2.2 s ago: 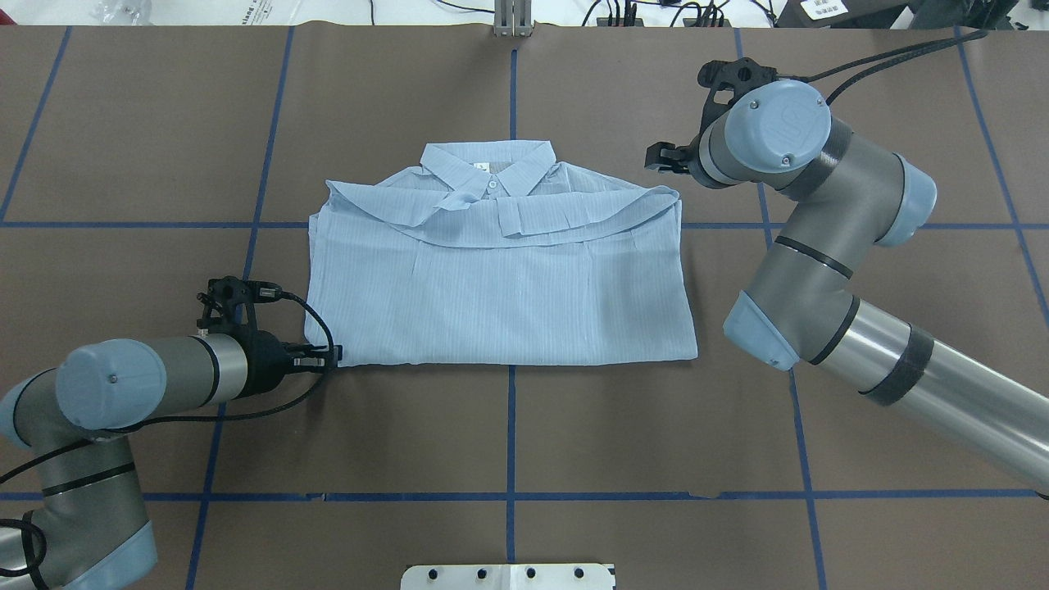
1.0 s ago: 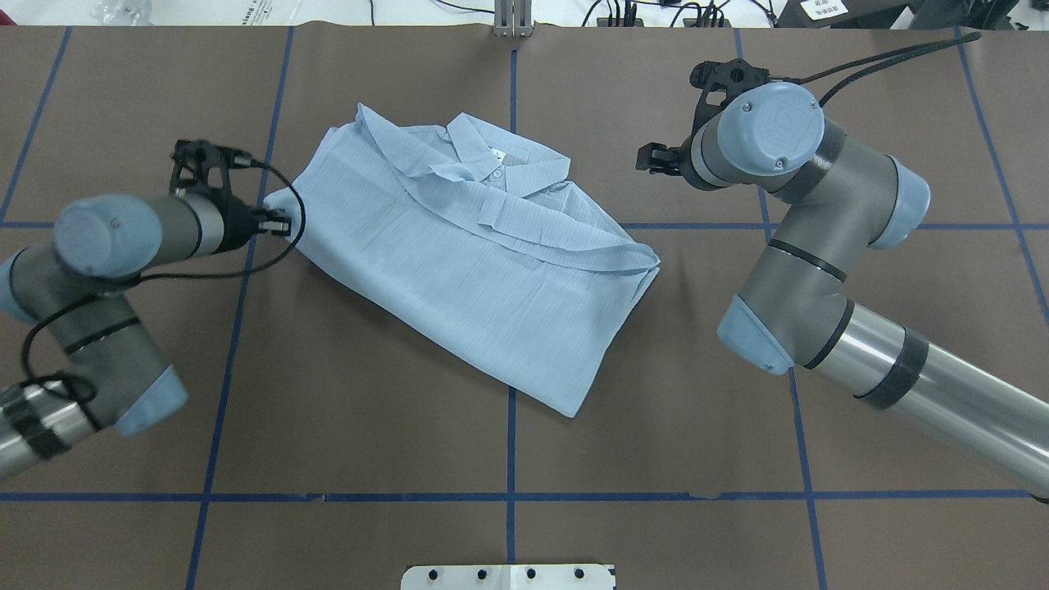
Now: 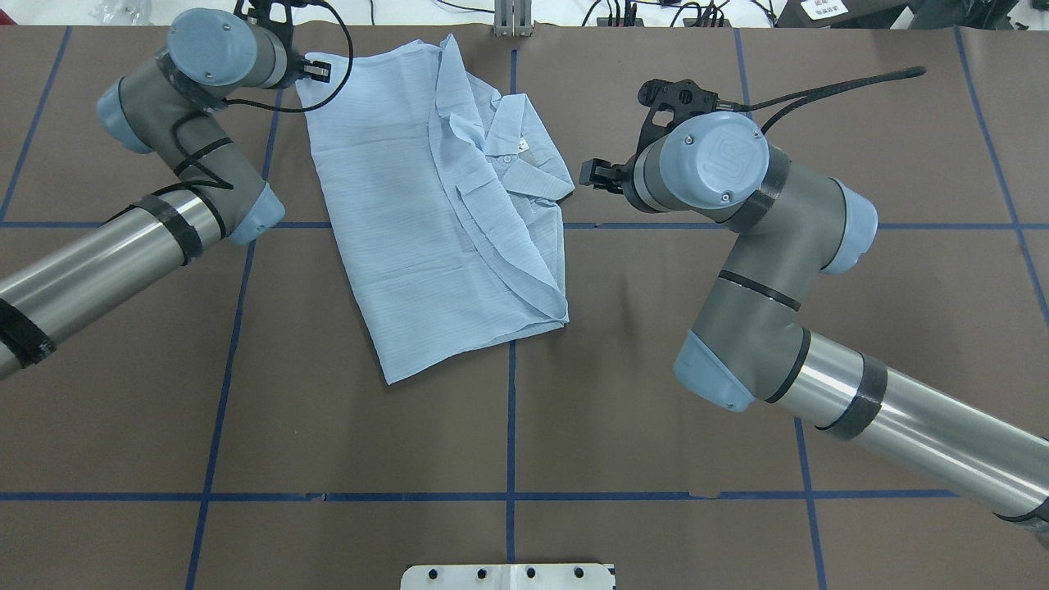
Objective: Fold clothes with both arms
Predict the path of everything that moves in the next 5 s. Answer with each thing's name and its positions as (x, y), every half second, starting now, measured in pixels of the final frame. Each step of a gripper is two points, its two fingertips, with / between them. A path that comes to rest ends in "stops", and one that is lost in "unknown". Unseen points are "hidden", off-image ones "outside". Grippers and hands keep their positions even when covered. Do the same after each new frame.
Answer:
robot's left gripper: (302, 70)/(309, 72) (240, 77)/(293, 94) (233, 82)/(286, 99) (235, 85)/(288, 102) stops
robot's right gripper: (598, 183)/(658, 196) (549, 196)/(605, 215) (546, 191)/(592, 207) (538, 183)/(573, 195) (540, 186)/(573, 198) (544, 194)/(575, 205) (552, 197)/(561, 201) (551, 194)/(551, 194) (544, 190)/(552, 193) (531, 189)/(559, 199) (531, 199)/(556, 208)

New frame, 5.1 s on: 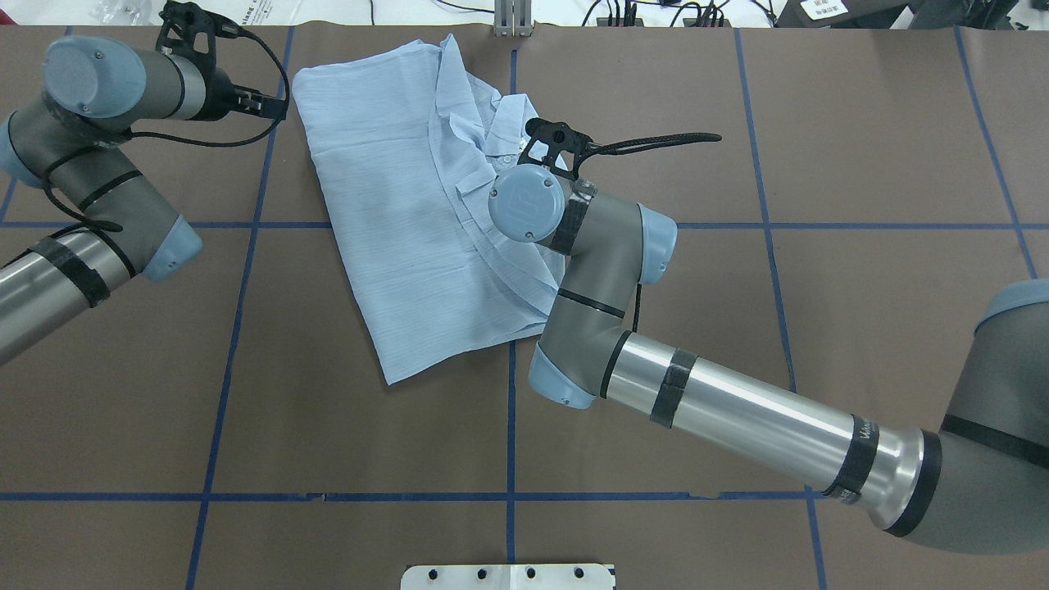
light blue collared shirt: (438, 206) (438, 206) (440, 208) (464, 227) (488, 245) (506, 258) (514, 262) (522, 265) stops
robot's right gripper: (531, 200)/(556, 209) (531, 209)/(552, 216) (543, 216)/(544, 217) (556, 224)/(556, 224) (584, 281)/(584, 281) (615, 306)/(615, 306) (596, 275)/(605, 277) (504, 228)/(552, 238) (500, 242)/(554, 240) (513, 253)/(565, 245) (525, 257)/(576, 247)

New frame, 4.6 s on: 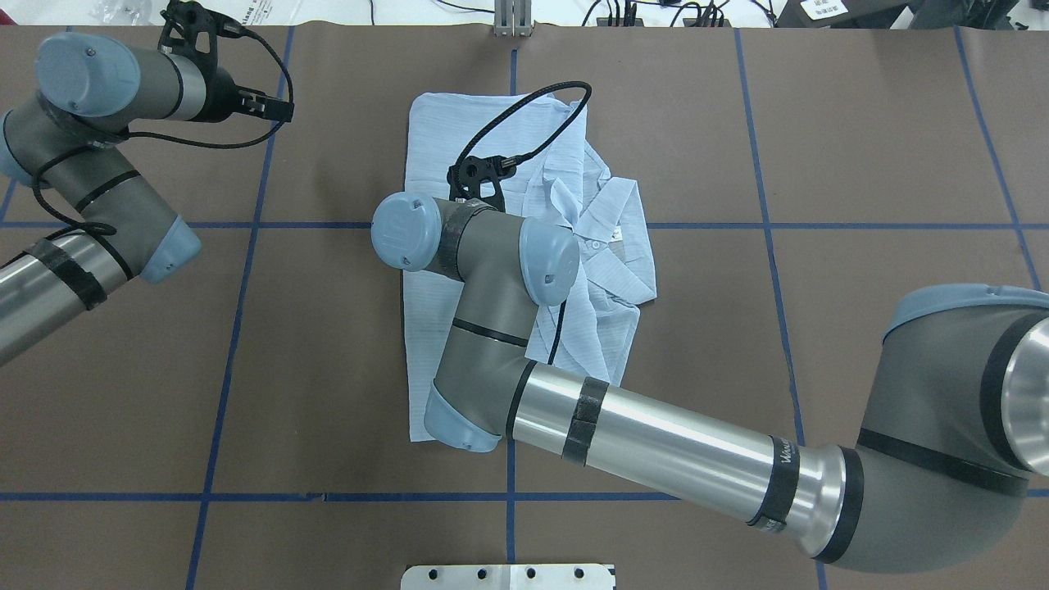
robot's left gripper: (240, 94)/(292, 111) (240, 94)/(292, 110) (240, 94)/(292, 110) (239, 95)/(291, 112) (238, 96)/(290, 113) (245, 93)/(297, 108) (297, 185)/(347, 185) (343, 322)/(395, 316) (388, 419)/(442, 408) (410, 430)/(451, 419) (408, 431)/(449, 421)
robot's right gripper: (516, 255)/(569, 245) (528, 258)/(579, 247) (543, 261)/(593, 247) (597, 254)/(647, 236) (686, 245)/(742, 222) (680, 236)/(746, 218) (665, 250)/(733, 253) (693, 274)/(751, 286) stops

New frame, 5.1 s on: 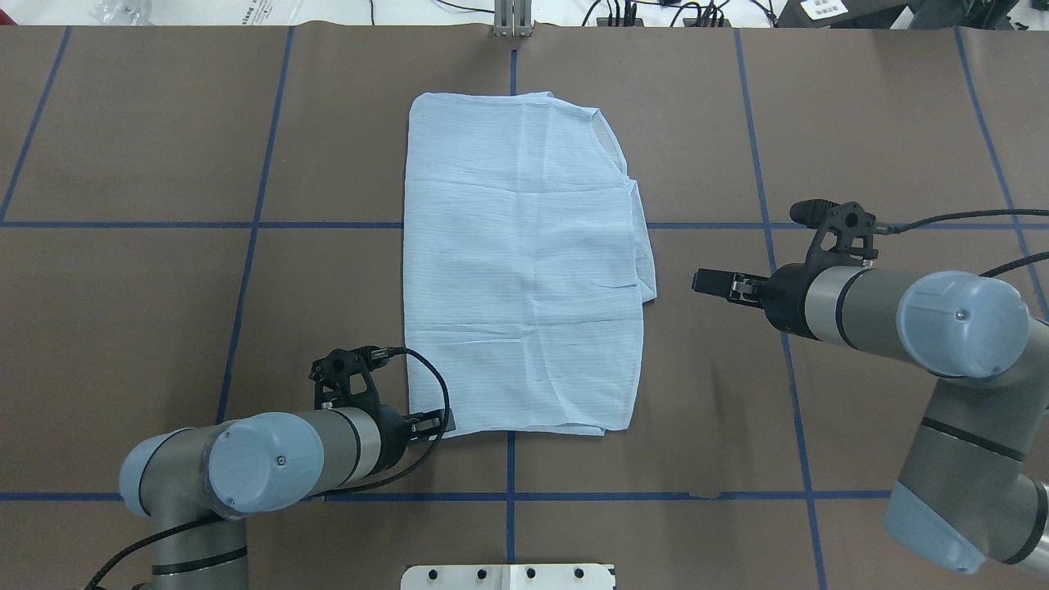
robot's left gripper: (408, 431)/(449, 421) (412, 430)/(446, 422) (417, 429)/(443, 423) (431, 426)/(432, 425) (433, 425)/(434, 425) stops
robot's right gripper: (696, 281)/(753, 294) (696, 282)/(753, 294) (695, 282)/(752, 294) (687, 284)/(742, 302) (634, 315)/(681, 348) (581, 372)/(617, 409) (575, 398)/(606, 436) (580, 403)/(609, 438) (581, 411)/(606, 442) stops

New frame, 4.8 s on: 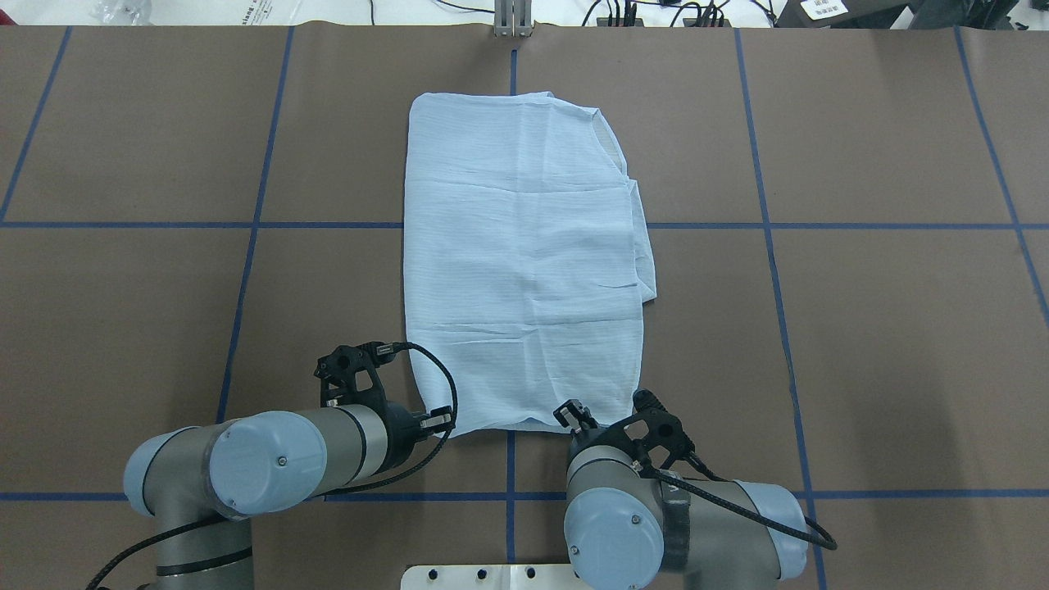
light blue collared shirt: (523, 265) (523, 265) (523, 265) (524, 271) (529, 294) (532, 316) (528, 330) (524, 316) (518, 300) (513, 287) (507, 278)
robot's left gripper: (440, 421)/(440, 421) (440, 422)/(440, 421) (440, 422)/(440, 422) (442, 421)/(442, 421) (446, 418)/(446, 418) (415, 438)/(415, 438) (413, 421)/(413, 421) (414, 314)/(415, 314) (418, 225)/(419, 225) (425, 191)/(425, 191) (418, 187)/(419, 187)
robot's right gripper: (583, 414)/(605, 440) (581, 410)/(602, 436) (585, 411)/(596, 425) (590, 415)/(590, 415) (595, 411)/(595, 411) (626, 460)/(627, 460) (618, 427)/(619, 427) (589, 331)/(589, 331) (579, 248)/(579, 248) (574, 213)/(574, 214) (566, 199)/(567, 200)

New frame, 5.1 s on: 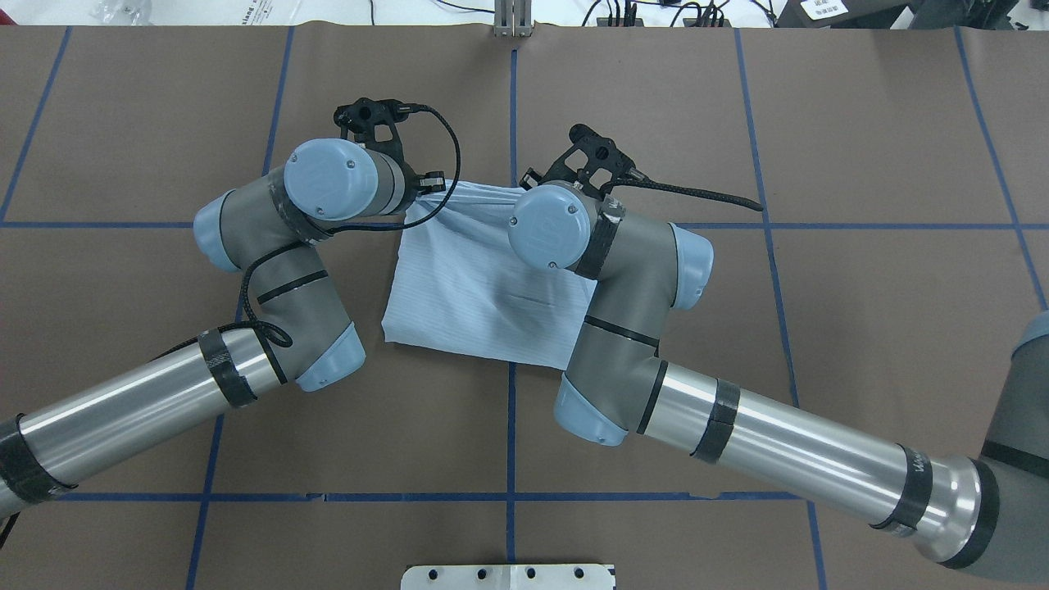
robot's left gripper: (418, 188)/(418, 188) (415, 187)/(416, 187) (389, 187)/(436, 187) (381, 240)/(436, 243) (382, 291)/(439, 296) (363, 278)/(420, 288) (335, 269)/(391, 285) (329, 283)/(386, 299) (337, 302)/(393, 319) (343, 311)/(399, 329) (334, 287)/(394, 304)
robot's right gripper: (567, 198)/(567, 199) (562, 185)/(576, 193) (534, 169)/(584, 196) (532, 174)/(585, 202) (535, 175)/(588, 203) (539, 176)/(591, 204) (541, 178)/(594, 205) (543, 178)/(595, 206) (545, 179)/(597, 207) stops

